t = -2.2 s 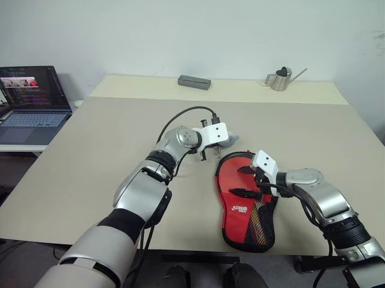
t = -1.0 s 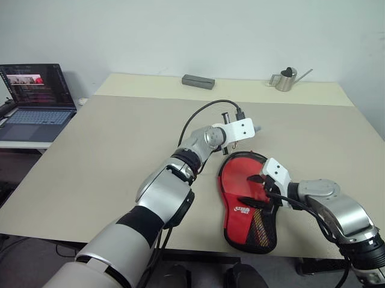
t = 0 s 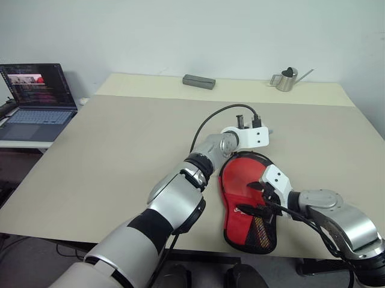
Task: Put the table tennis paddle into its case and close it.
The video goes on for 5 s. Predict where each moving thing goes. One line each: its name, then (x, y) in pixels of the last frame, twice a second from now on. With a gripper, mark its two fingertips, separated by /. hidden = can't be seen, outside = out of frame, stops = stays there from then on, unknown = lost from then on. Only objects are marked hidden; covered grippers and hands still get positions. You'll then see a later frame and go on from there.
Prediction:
red paddle case: (249, 201) (249, 201) (248, 201) (247, 200) (242, 200) (241, 200) (243, 200) (247, 201) (250, 202) (252, 202) (252, 204)
blue plush zipper charm: (257, 133) (264, 132) (269, 146) (269, 150) (253, 141) (251, 139) (254, 140) (258, 140) (261, 140) (263, 141) (264, 143)
left gripper: (258, 129)/(260, 138) (265, 129)/(267, 138) (271, 141)/(272, 151) (271, 143)/(271, 154) (248, 125)/(251, 142) (209, 145)/(210, 163) (213, 150)/(214, 170) (232, 154)/(233, 175) (251, 158)/(253, 181) (256, 167)/(258, 188) (256, 171)/(260, 193)
right gripper: (246, 185)/(235, 206) (247, 185)/(235, 207) (245, 185)/(234, 206) (244, 185)/(233, 206) (238, 182)/(227, 202) (235, 180)/(225, 200) (246, 177)/(237, 198) (266, 173)/(257, 194) (286, 169)/(277, 190) (289, 160)/(278, 180) (288, 149)/(276, 168)

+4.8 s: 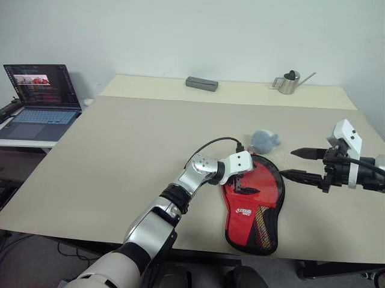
red paddle case: (253, 203) (252, 206) stops
blue plush zipper charm: (264, 142) (263, 145) (261, 148) (260, 152) (260, 151) (260, 148) (261, 148) (262, 148) (264, 148) (273, 150) (292, 158)
left gripper: (257, 170)/(260, 191) (254, 173)/(259, 195) (251, 175)/(258, 198) (249, 177)/(257, 199) (249, 176)/(257, 198) stops
right gripper: (290, 152)/(278, 172) (285, 144)/(272, 163) (280, 136)/(267, 154) (278, 131)/(264, 148) (278, 129)/(263, 145) (279, 129)/(264, 143) (274, 133)/(261, 144) (265, 139)/(253, 146) (265, 140)/(258, 145) (274, 142)/(269, 145) (292, 150)/(287, 154)

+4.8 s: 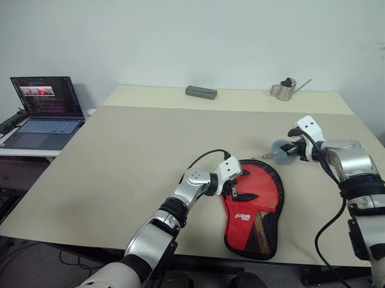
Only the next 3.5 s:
red paddle case: (253, 208) (253, 209) (255, 209) (257, 211) (260, 214) stops
blue plush zipper charm: (284, 152) (304, 167) (309, 191) (316, 223) (319, 258) (314, 281) (301, 277) hidden
left gripper: (250, 173)/(259, 196) (251, 174)/(259, 196) (252, 175)/(261, 198) (255, 176)/(264, 200) (258, 178)/(267, 202) stops
right gripper: (285, 145)/(280, 148) (302, 159)/(298, 163) (306, 181)/(301, 186) (312, 211)/(307, 219) (314, 246)/(309, 257) (311, 269)/(306, 282) (301, 261)/(298, 277) (289, 221)/(291, 248)

